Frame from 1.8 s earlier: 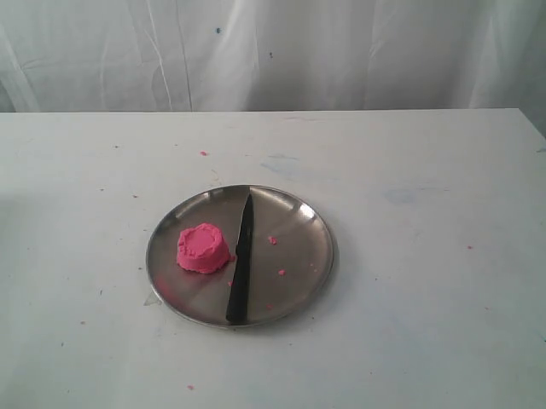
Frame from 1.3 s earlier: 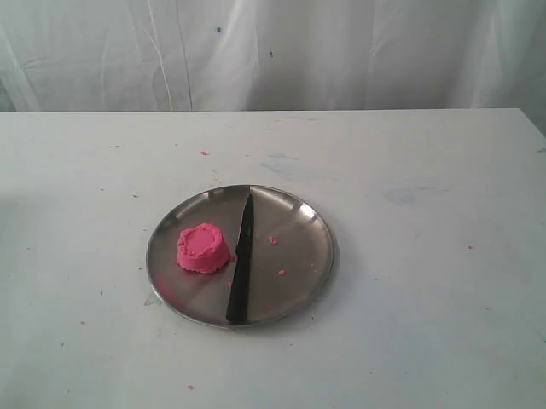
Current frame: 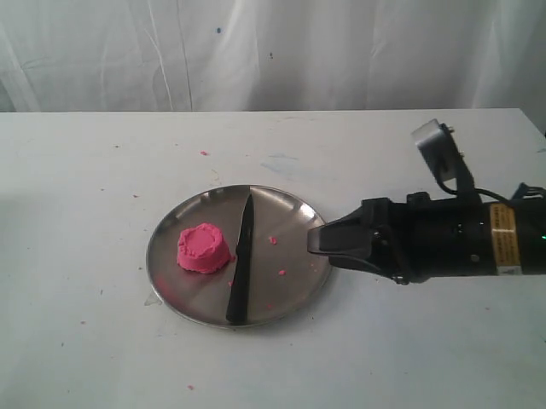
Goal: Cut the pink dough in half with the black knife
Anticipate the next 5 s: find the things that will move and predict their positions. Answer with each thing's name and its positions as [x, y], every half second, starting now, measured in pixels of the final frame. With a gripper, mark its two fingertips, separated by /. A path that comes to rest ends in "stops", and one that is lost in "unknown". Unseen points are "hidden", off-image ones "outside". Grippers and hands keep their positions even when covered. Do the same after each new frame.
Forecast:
black knife: [241, 260] [241, 260] [241, 260] [241, 260] [241, 260] [241, 260] [241, 260] [240, 261] [245, 258] [257, 248] [268, 238]
pink dough: [203, 248] [203, 248] [203, 248] [203, 248] [203, 248] [203, 248] [203, 248] [200, 249] [189, 253] stops
robot's right gripper: [305, 237]/[326, 251] [241, 246]/[268, 253] [226, 265]/[256, 265] [216, 272]/[247, 267] [224, 229]/[257, 218] [253, 249]/[286, 236] [220, 275]/[254, 264] [219, 287]/[251, 276] [238, 285]/[256, 279] [304, 212]/[322, 200] [291, 233]/[309, 213]

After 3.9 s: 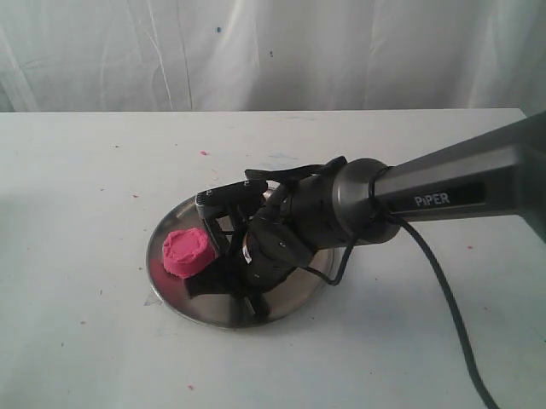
black knife: [243, 260] [254, 250] [266, 240] [275, 232] [276, 231] [278, 230] [268, 224] [252, 215] [235, 206] [199, 205] [180, 202]
robot's left gripper: outside outside outside outside outside outside outside outside [51, 152]/[53, 108] [80, 154]/[93, 117] [104, 177]/[121, 142]
robot's right gripper: [235, 289]/[252, 282] [299, 223]/[318, 214] [295, 224]/[312, 205] [266, 260]/[285, 238] [295, 274]/[312, 252] [294, 264]/[313, 243] [297, 254]/[319, 234] [305, 251]/[326, 229] [271, 233]/[292, 209] [201, 228]/[224, 208] [182, 235]/[206, 216]

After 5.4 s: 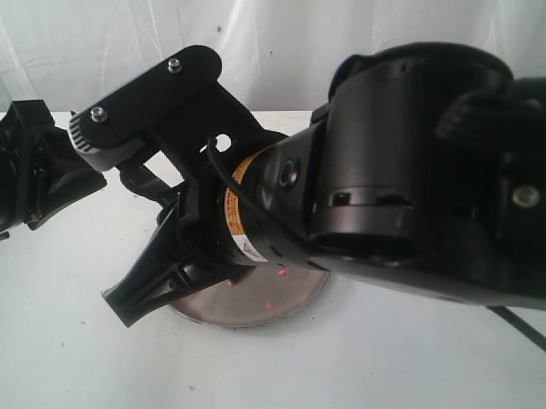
black knife: [165, 199] [165, 199] [163, 198] [156, 196] [154, 201] [149, 202] [147, 205] [154, 209] [149, 202] [142, 244] [152, 234]
robot's left gripper: [103, 178]/[118, 141] [114, 165]/[120, 138] [114, 162]/[119, 134] [111, 162]/[116, 134] [116, 148]/[117, 144] [117, 148]/[118, 144] [116, 149]/[117, 145] [143, 120]/[144, 117] [136, 127]/[137, 124] [141, 169]/[143, 167] [149, 156]/[149, 154]
robot's right gripper: [179, 234]/[204, 215] [179, 234]/[204, 215] [173, 233]/[199, 215] [167, 234]/[193, 216] [164, 239]/[191, 222] [164, 240]/[190, 223] [130, 244]/[196, 203] [262, 238]/[311, 197] [224, 255]/[275, 211] [348, 231]/[385, 192] [233, 295]/[260, 258]

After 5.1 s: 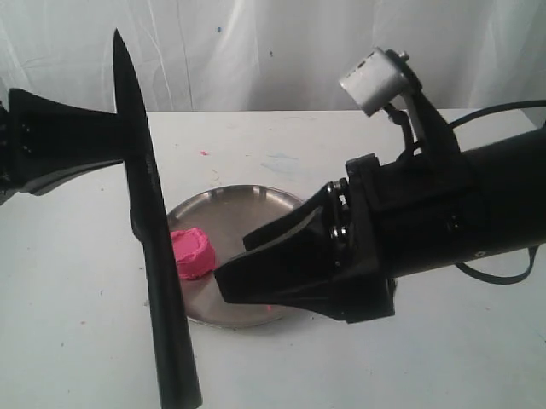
black knife: [154, 232] [161, 201] [170, 205] [172, 210] [173, 210] [173, 210] [171, 161] [169, 160] [171, 164] [170, 158] [168, 143]
robot's left gripper: [149, 143]/[149, 140] [145, 113]/[145, 109] [163, 119]/[162, 116] [165, 121]/[163, 118] [166, 123]/[165, 119] [166, 123]/[165, 119] [161, 71]/[160, 67] stops
robot's right gripper: [219, 285]/[245, 250] [194, 267]/[215, 230] [192, 241]/[215, 209] [186, 262]/[207, 233] [180, 255]/[200, 232] [179, 256]/[198, 232] [179, 257]/[198, 233] [179, 247]/[195, 226] [177, 249]/[196, 225] [181, 245]/[191, 231] [182, 242]/[189, 233]

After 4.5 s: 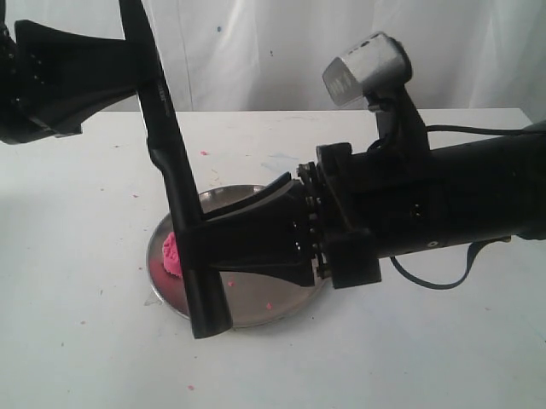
black knife: [170, 158] [168, 143] [166, 127] [181, 102] [206, 72] [227, 133] [248, 194] [249, 234] [236, 261] [238, 252] [247, 231]
robot's left gripper: [161, 71]/[159, 67] [161, 69]/[159, 64] [162, 74]/[157, 59] [166, 85]/[152, 45] [168, 97]/[158, 61] [166, 152]/[172, 133] [150, 149]/[165, 134] [167, 180]/[181, 169] [179, 172]/[181, 171] [168, 188]/[170, 187] [160, 225]/[162, 224]
robot's right gripper: [181, 245]/[191, 231] [182, 242]/[189, 233] [183, 233]/[190, 226] [181, 205]/[189, 201] [216, 161]/[227, 158] [324, 197]/[338, 191] [294, 259]/[306, 250] [264, 253]/[276, 244] [255, 294]/[265, 284] [273, 282]/[283, 272] [279, 265]/[289, 255]

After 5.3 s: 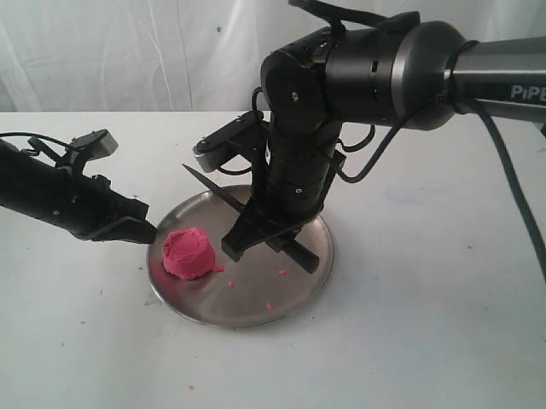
black knife: [253, 218] [250, 212] [249, 207] [253, 217] [251, 247] [253, 262] [254, 266] [254, 266] [255, 269] stops
pink dough: [189, 253] [196, 254] [205, 256] [222, 259] stops
robot's left gripper: [155, 235]/[157, 235] [161, 244]/[163, 244] [180, 254]/[182, 254] [192, 251]/[194, 251] [167, 217]/[169, 217] [170, 215]/[173, 215] [179, 206]/[182, 206] [198, 217]/[203, 217] [199, 231]/[204, 230] [198, 230]/[204, 229] [200, 235]/[205, 234]
robot's right gripper: [273, 245]/[284, 235] [272, 243]/[282, 234] [270, 235]/[281, 226] [278, 240]/[288, 231] [274, 266]/[285, 256] [272, 289]/[283, 279] [276, 290]/[286, 279] [277, 293]/[287, 282] [277, 293]/[287, 282] [280, 303]/[290, 292] [278, 300]/[288, 290]

